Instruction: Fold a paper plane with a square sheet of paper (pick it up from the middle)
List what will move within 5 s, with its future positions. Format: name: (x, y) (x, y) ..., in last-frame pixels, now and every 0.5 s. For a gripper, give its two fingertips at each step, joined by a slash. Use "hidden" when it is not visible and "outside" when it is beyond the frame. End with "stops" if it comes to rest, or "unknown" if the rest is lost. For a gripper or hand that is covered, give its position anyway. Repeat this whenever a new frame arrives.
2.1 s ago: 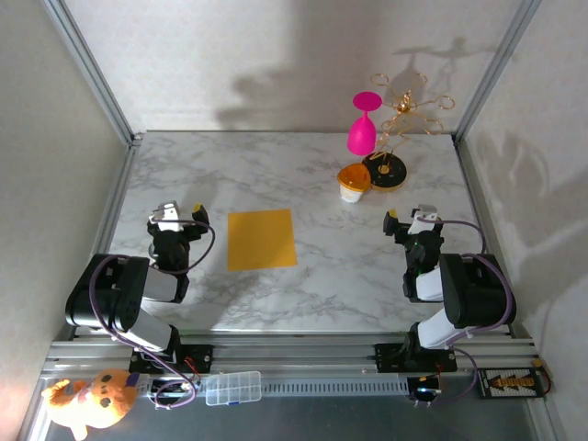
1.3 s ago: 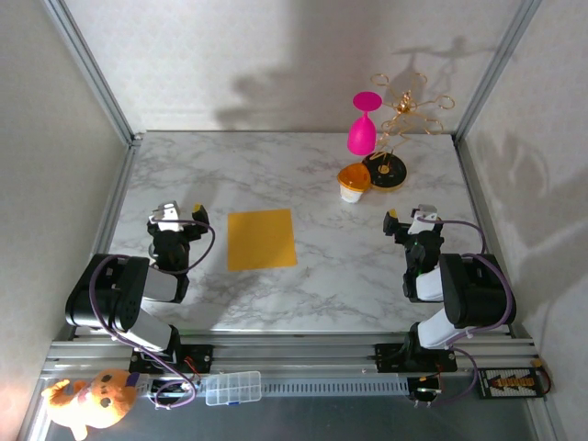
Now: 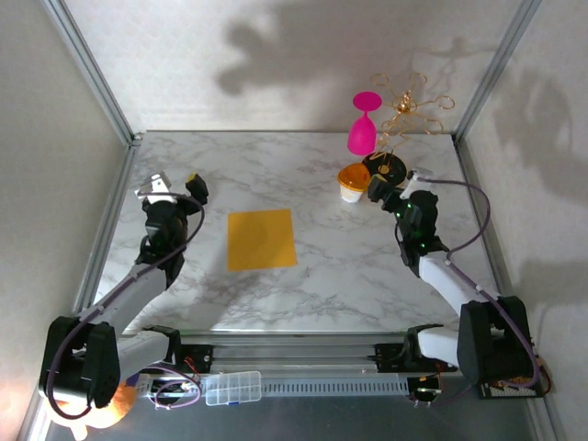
orange paper sheet: (261, 239) (261, 239) (262, 239) (271, 244) (279, 247) (287, 249) (293, 251) stops
robot's left gripper: (161, 189)/(192, 175) (187, 195)/(212, 181) (192, 201)/(217, 187) (208, 202)/(235, 189) (240, 224)/(269, 215) (274, 243)/(304, 244) (282, 244)/(308, 247) (284, 245)/(308, 246) (286, 245)/(304, 245) (297, 219)/(302, 217) (291, 233)/(296, 232)
robot's right gripper: (378, 178)/(407, 185) (288, 211)/(311, 216) (262, 216)/(279, 222) (275, 223)/(293, 231) (310, 204)/(331, 218) (345, 210)/(369, 226) (350, 212)/(374, 228) (349, 213)/(373, 230) (349, 214)/(373, 231) (351, 211)/(372, 229) (335, 215)/(351, 226)

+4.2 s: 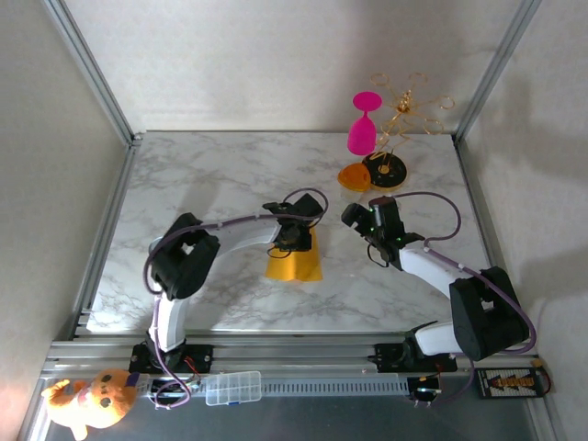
robot's left gripper: (293, 244)/(302, 244) (298, 223)/(303, 221) (286, 233)/(291, 233) (282, 239)/(287, 239) (281, 239)/(287, 239) (273, 244)/(285, 240) stops
robot's right gripper: (350, 214)/(373, 230) (344, 210)/(363, 224) (329, 223)/(342, 232) (303, 231)/(303, 231) (298, 237)/(298, 237) (298, 237)/(299, 237) (297, 234)/(300, 235) (313, 224)/(319, 227) (311, 225)/(315, 227) (301, 235)/(303, 236) (300, 239)/(301, 239)

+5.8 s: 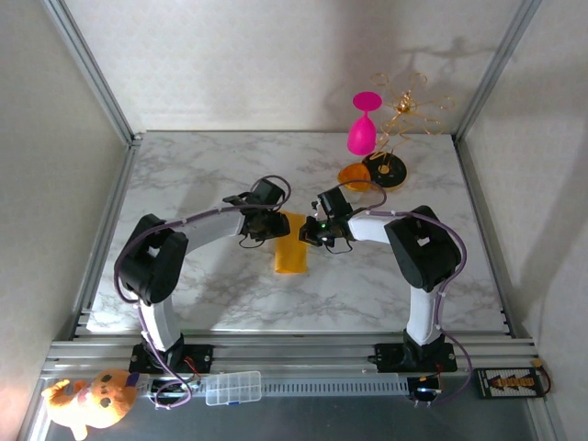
robot's left gripper: (271, 234)/(284, 230) (288, 226)/(294, 224) (291, 243)/(294, 242) (285, 243)/(288, 242) (271, 244)/(275, 243) (285, 236)/(288, 235) (276, 256)/(278, 255) (288, 242)/(290, 241) (270, 253)/(272, 252) (288, 245)/(290, 244) (284, 256)/(285, 256)

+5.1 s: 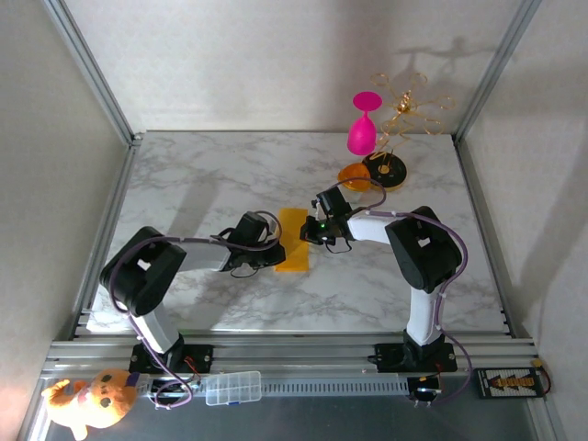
robot's left gripper: (283, 258)/(284, 258) (276, 269)/(277, 269) (282, 241)/(284, 241) (284, 230)/(285, 230) (276, 229)/(277, 228) (271, 221)/(272, 220) (283, 222)/(285, 221) (277, 221)/(279, 220) (267, 211)/(269, 210) (268, 212)/(270, 212) (275, 225)/(275, 225)

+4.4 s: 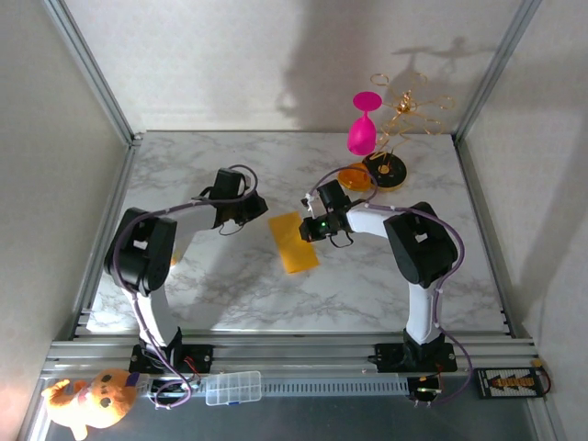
orange paper sheet: (293, 243) (294, 241) (294, 240) (295, 239) (295, 239) (295, 239) (296, 238) (296, 238) (296, 238) (293, 228) (293, 227)
robot's left gripper: (265, 210)/(266, 209) (274, 227)/(275, 226) (275, 225)/(275, 225) (276, 225)/(276, 225) (276, 225)/(276, 225) (276, 225)/(276, 225) (280, 222)/(284, 220) (286, 236)/(287, 235) (286, 243)/(286, 243) (281, 229)/(282, 228) (280, 226)/(281, 225)
robot's right gripper: (303, 236)/(303, 236) (302, 233)/(303, 233) (301, 228)/(302, 227) (278, 235)/(278, 235) (280, 250)/(280, 250) (285, 256)/(285, 257) (287, 259)/(288, 259) stops

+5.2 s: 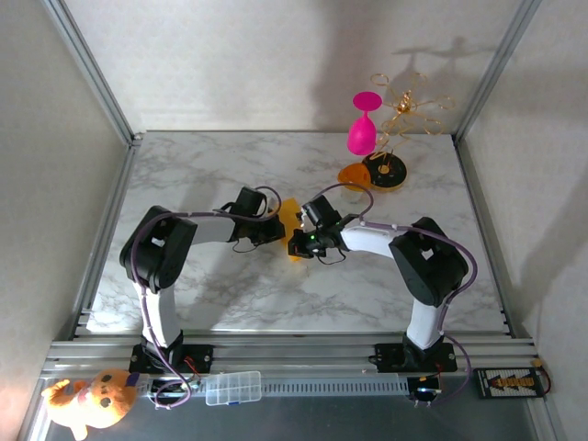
robot's left gripper: (284, 235)/(285, 235) (286, 239)/(288, 238) (283, 235)/(285, 234) (279, 226)/(283, 225) (261, 201)/(266, 199) (236, 203)/(247, 195) (233, 214)/(245, 205) (243, 218)/(255, 209) (273, 223)/(280, 217) (281, 229)/(288, 224) (280, 237)/(285, 231)
robot's right gripper: (289, 253)/(290, 253) (291, 258)/(292, 258) (292, 259)/(292, 259) (294, 262)/(294, 262) (293, 259)/(293, 259) (287, 212)/(297, 211) (284, 229)/(295, 226) (282, 223)/(293, 226) (307, 225)/(319, 231) (311, 236)/(322, 243) (311, 245)/(321, 252)

